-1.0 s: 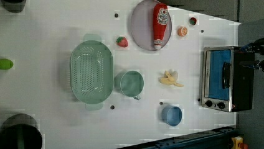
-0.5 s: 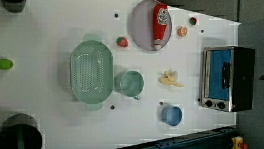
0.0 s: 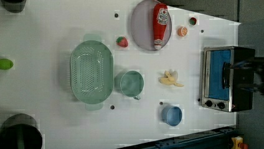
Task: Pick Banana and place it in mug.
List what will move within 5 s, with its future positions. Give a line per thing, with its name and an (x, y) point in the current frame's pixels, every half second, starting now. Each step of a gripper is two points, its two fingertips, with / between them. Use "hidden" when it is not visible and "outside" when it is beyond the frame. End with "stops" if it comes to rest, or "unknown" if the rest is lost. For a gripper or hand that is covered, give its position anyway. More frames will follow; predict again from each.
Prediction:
peeled toy banana: (170, 79) (170, 79) (170, 79) (170, 79) (171, 77) (183, 79) (210, 78) (214, 78) (175, 88) (149, 93) (140, 89)
black robot gripper: (230, 67)/(237, 87) (184, 82)/(194, 97) (174, 74)/(183, 87) (165, 75)/(173, 86) (163, 75)/(169, 84) (176, 77)/(180, 84) (203, 76)/(207, 84) (206, 76)/(212, 85) (167, 87)/(173, 96) (142, 91)/(148, 100) (131, 86)/(138, 97)

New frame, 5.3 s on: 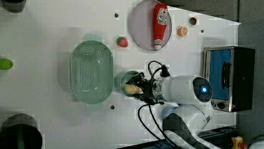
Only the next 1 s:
peeled toy banana: (136, 87) (130, 84) (130, 84)
black robot gripper: (126, 83)/(132, 95) (128, 77)/(138, 95) (152, 76)/(162, 95)

